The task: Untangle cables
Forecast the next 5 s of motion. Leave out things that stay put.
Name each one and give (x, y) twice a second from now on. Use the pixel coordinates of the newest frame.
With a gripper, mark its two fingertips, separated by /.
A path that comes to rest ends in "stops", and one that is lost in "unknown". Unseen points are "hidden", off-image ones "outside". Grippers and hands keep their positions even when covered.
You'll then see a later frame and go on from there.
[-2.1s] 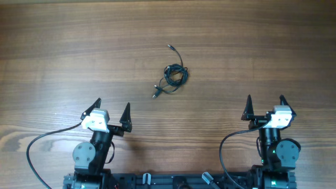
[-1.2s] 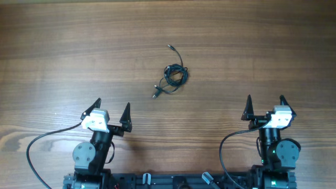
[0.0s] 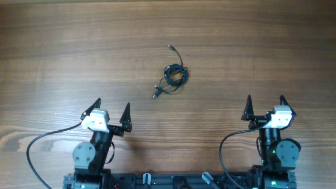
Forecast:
tangled black cable bundle: (173, 76) (173, 76) (173, 76) (173, 76) (173, 76) (173, 76) (171, 75) (162, 93) (159, 104) stops
robot's left gripper: (101, 99)/(128, 103) (92, 91)/(123, 97) (91, 82)/(122, 87) (115, 50)/(141, 54) (148, 56)/(169, 61) (165, 68)/(177, 71) (165, 72)/(165, 72) (152, 94)/(152, 94) (151, 109)/(167, 102) (145, 92)/(156, 89) (147, 106)/(154, 103)

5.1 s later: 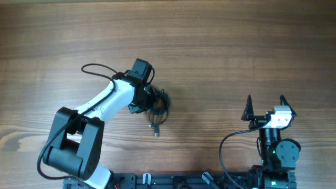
tangled black cable bundle: (158, 106) (159, 94) (159, 82) (160, 79) (161, 77) (166, 79) (173, 84) (167, 78) (161, 72) (161, 71) (171, 76)
robot's left gripper: (149, 107)/(151, 106) (149, 94)/(149, 94) (149, 85)/(149, 85) (150, 83)/(150, 82) (156, 85)/(156, 85) (156, 86)/(156, 86) (165, 91)/(165, 90) (155, 82)/(155, 82) (140, 72)/(140, 72) (151, 78)/(151, 78) (163, 83)/(163, 82)
robot's right gripper: (250, 96)/(280, 96) (250, 96)/(280, 96) (230, 101)/(239, 102) (220, 92)/(229, 92) (182, 96)/(187, 106) (172, 93)/(173, 110) (175, 95)/(175, 103) (181, 102)/(183, 105) (179, 91)/(181, 95) (170, 85)/(170, 93) (172, 90)/(172, 91)

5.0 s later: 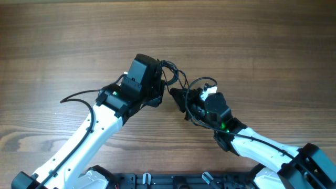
tangled black cable bundle: (171, 76) (156, 78) (160, 80) (165, 82) (166, 83) (166, 83) (164, 77) (183, 98) (188, 97) (190, 92) (191, 90)
robot's left gripper: (163, 83)/(163, 82) (142, 73)/(142, 73) (145, 72)/(145, 72) (154, 77)/(155, 76) (165, 82)/(165, 82) (153, 71)/(153, 71) (157, 72)/(158, 72) (176, 94)/(176, 94) (168, 92)/(184, 95) (179, 96)/(194, 86) (176, 92)/(186, 82)
robot's right gripper: (172, 90)/(172, 91) (181, 101)/(185, 105) (194, 85)/(202, 90) (166, 102)/(171, 99) (171, 97)/(171, 97) (169, 118)/(170, 118) (188, 98)/(195, 97) (189, 96)/(193, 92) (191, 92)/(191, 92) (197, 84)/(197, 84) (196, 85)/(197, 85)

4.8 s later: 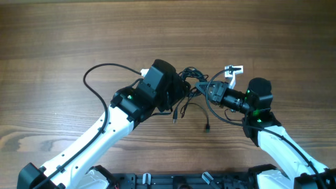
tangled black cable bundle: (191, 90) (192, 90) (191, 90) (190, 89) (165, 74) (162, 74) (162, 74) (166, 76) (165, 78) stops
robot's left gripper: (178, 94)/(189, 85) (183, 89)/(187, 85) (181, 90)/(187, 83) (183, 86)/(183, 86) (156, 70)/(156, 70) (152, 77)/(152, 77) (152, 77)/(152, 77) (157, 79)/(157, 79) (157, 83)/(157, 83) (144, 77)/(144, 77) (155, 74)/(155, 74)
robot's right gripper: (197, 85)/(197, 85) (197, 84)/(197, 85) (197, 85)/(197, 85) (196, 84)/(197, 85) (178, 96)/(186, 90) (159, 100)/(172, 92) (160, 102)/(162, 107) (160, 104)/(161, 107) (161, 105)/(161, 106) (171, 102)/(171, 102) (182, 91)/(187, 92)

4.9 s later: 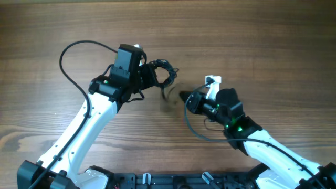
tangled black cable bundle: (165, 78) (166, 80) (164, 75) (165, 77) (165, 78) (178, 80) (185, 84) (190, 84) (191, 83) (184, 78) (177, 75)
robot's left gripper: (154, 75)/(154, 75) (156, 73)/(156, 73) (156, 73)/(156, 73) (158, 80)/(158, 80) (152, 78)/(152, 78) (168, 73)/(169, 73) (179, 80)/(179, 80) (191, 86)/(191, 86) (194, 85)/(195, 85) (181, 79)/(181, 79) (173, 74)/(173, 73)
robot's right gripper: (181, 93)/(184, 94) (182, 91)/(191, 90) (167, 96)/(176, 94) (160, 98)/(164, 96) (165, 99)/(166, 99) (178, 89)/(178, 89) (185, 82)/(185, 82) (187, 79)/(187, 79) (188, 74)/(189, 75) (192, 72)/(196, 72) (200, 79)/(207, 80)

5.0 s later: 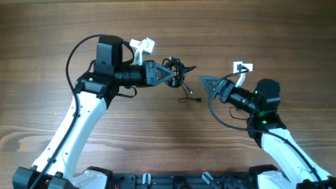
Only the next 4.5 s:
tangled black cable bundle: (177, 75) (179, 77) (180, 76) (180, 70) (171, 62) (170, 59) (186, 68) (170, 64) (153, 60) (166, 72)
robot's left gripper: (173, 74)/(173, 73) (173, 72)/(173, 72) (173, 72)/(174, 72) (176, 64)/(176, 64) (168, 59)/(168, 59) (166, 50)/(166, 50) (189, 61)/(189, 61) (149, 44)/(149, 44) (128, 39)/(128, 39) (165, 73)/(165, 73)
robot's right gripper: (200, 79)/(207, 80) (193, 76)/(199, 83) (185, 75)/(192, 86) (188, 74)/(196, 81) (218, 70)/(231, 79) (189, 92)/(196, 87) (174, 85)/(177, 83) (172, 106)/(172, 106) (173, 100)/(186, 97) (204, 78)/(214, 70)

